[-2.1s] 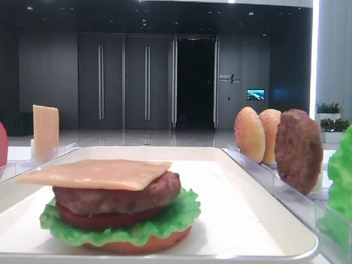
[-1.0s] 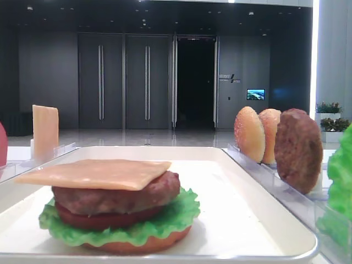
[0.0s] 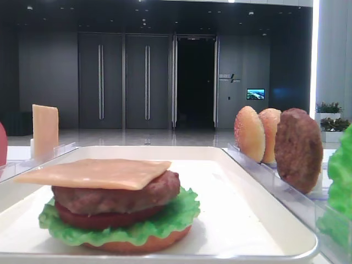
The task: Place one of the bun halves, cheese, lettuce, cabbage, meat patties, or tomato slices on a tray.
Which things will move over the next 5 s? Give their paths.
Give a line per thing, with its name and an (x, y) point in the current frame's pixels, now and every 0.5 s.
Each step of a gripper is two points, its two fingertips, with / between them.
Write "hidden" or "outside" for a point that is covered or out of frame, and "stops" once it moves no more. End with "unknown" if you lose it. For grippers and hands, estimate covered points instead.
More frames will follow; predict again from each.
sesame top bun half: (250, 135) (250, 135) (250, 135) (250, 135) (250, 135) (250, 135) (250, 135) (250, 135) (249, 135) (249, 135) (247, 127)
black robot gripper: outside outside (335, 69)/(350, 73) (287, 68)/(323, 71) (247, 63)/(287, 67) (233, 73)/(271, 79) (226, 92)/(262, 100) (224, 107)/(259, 115) (227, 120)/(259, 122) (237, 124)/(257, 122) (235, 116)/(255, 114)

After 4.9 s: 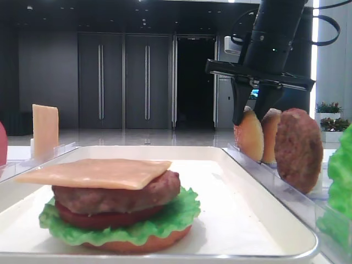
sesame top bun half: (249, 135) (240, 104) (220, 70) (199, 46) (154, 44) (112, 75) (88, 108) (82, 117) (102, 131) (113, 142) (117, 148)
black robot gripper: (237, 124)/(257, 122) (229, 91)/(250, 90) (209, 48)/(236, 48) (191, 12)/(223, 22) (150, 0)/(187, 20) (107, 27)/(148, 53) (84, 61)/(126, 87) (78, 70)/(121, 97) (85, 83)/(146, 128) (97, 89)/(167, 148) (104, 91)/(176, 155)

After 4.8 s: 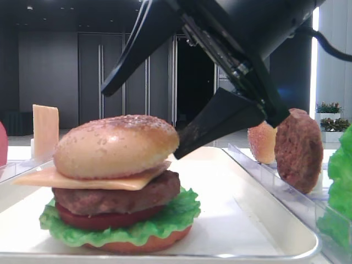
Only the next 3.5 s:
sesame top bun half: (116, 147) (118, 150) (120, 153) stops

